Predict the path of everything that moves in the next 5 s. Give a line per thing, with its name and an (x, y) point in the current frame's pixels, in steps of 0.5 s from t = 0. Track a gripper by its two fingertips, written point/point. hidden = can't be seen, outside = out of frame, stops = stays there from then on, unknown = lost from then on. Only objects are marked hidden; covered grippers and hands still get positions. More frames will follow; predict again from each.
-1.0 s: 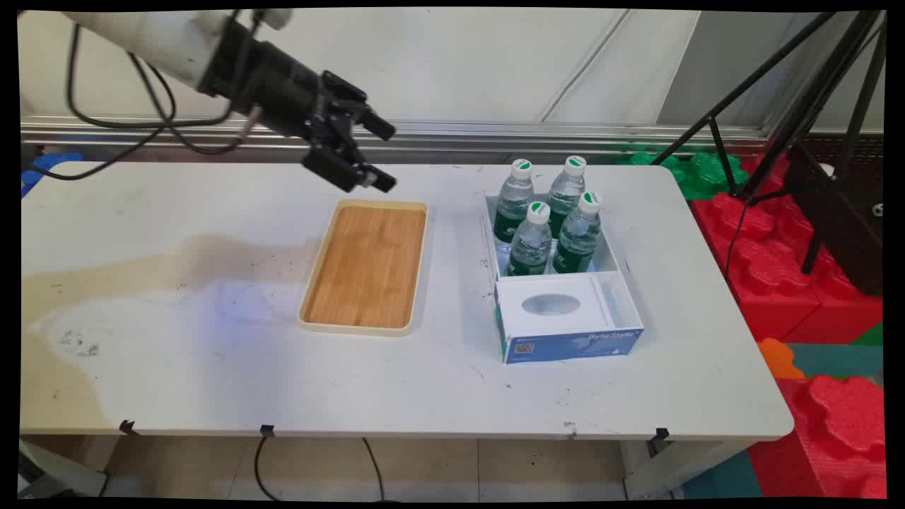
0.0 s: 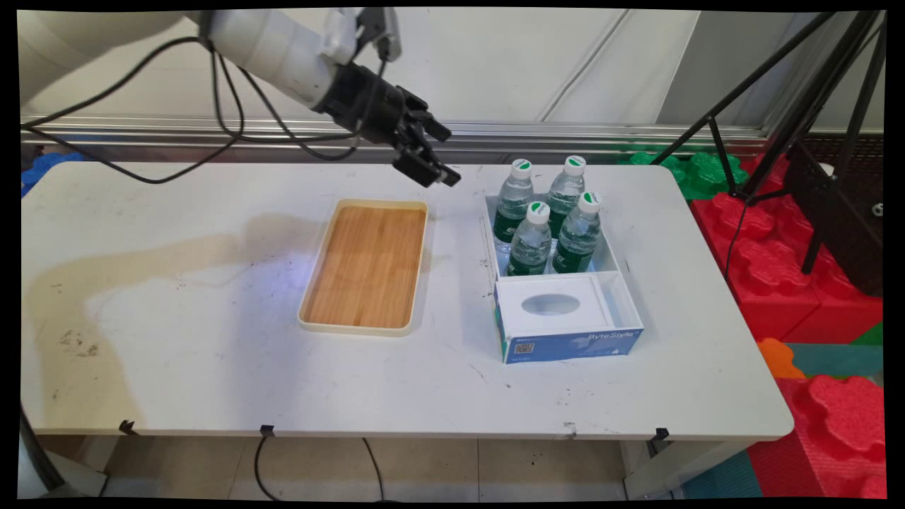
water bottle with green label: (513, 208) (513, 208) (513, 208) (513, 208) (514, 208) (515, 205) (517, 199) (520, 184) (517, 160) (496, 139) (464, 129)
black two-finger gripper: (455, 180)/(447, 136) (479, 193)/(469, 151) (494, 204)/(486, 164) (507, 215)/(502, 177) (516, 221)/(511, 187) (521, 218)/(517, 191) (525, 212)/(522, 189) (533, 198)/(529, 176) (530, 175)/(526, 151) (508, 153)/(504, 129) (475, 143)/(473, 119)

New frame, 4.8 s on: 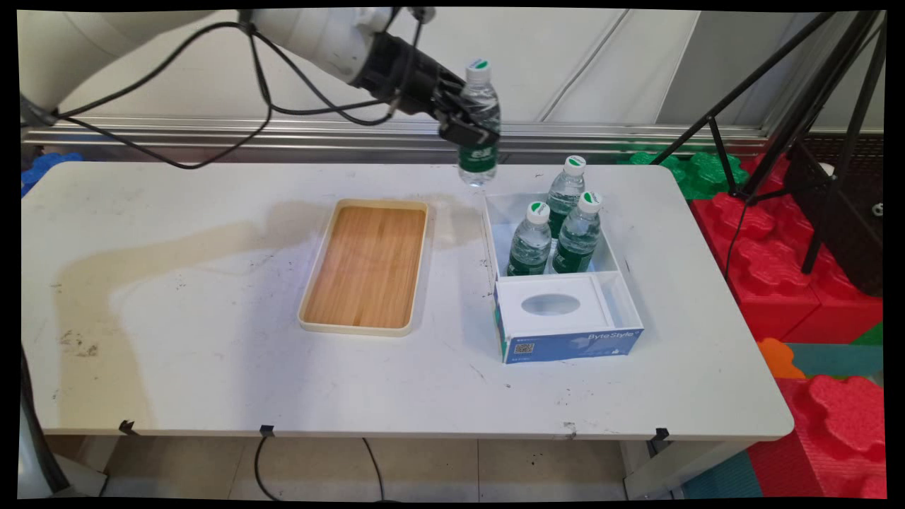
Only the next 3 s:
water bottle with green label: (479, 126) (441, 133) (409, 144) (398, 166) (394, 181) (397, 185) (399, 188)
black two-finger gripper: (491, 140)/(488, 116) (452, 146)/(450, 123) (419, 157)/(417, 134) (407, 178)/(406, 155) (403, 192)/(403, 168) (406, 197)/(406, 173) (407, 199)/(407, 175)

